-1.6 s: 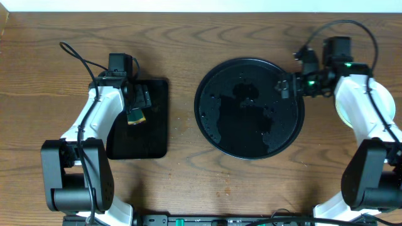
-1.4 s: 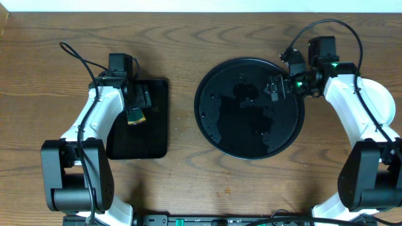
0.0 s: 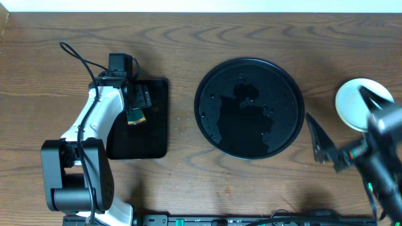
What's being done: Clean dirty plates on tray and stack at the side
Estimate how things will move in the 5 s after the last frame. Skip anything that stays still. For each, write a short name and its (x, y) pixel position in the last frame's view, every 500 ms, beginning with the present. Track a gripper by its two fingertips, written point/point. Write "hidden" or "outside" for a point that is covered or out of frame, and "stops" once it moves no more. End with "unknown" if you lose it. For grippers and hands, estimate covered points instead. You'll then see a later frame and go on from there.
robot's left gripper: (115, 106)/(141, 101) (115, 106)/(141, 101) (115, 106)/(141, 101) (115, 106)/(141, 101) (115, 106)/(141, 101) (115, 106)/(141, 101) (123, 95)/(150, 92) (87, 90)/(125, 85) (90, 134)/(124, 128) (96, 120)/(126, 117) (111, 131)/(138, 126)
robot's right gripper: (309, 113)/(360, 90) (309, 129)/(362, 116) (289, 127)/(329, 117) (295, 129)/(331, 127) stops

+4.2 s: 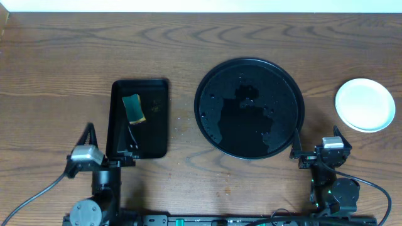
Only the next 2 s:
robot's left gripper: (89, 123)/(122, 119) (103, 124)/(130, 119) (112, 131)/(138, 126) stops

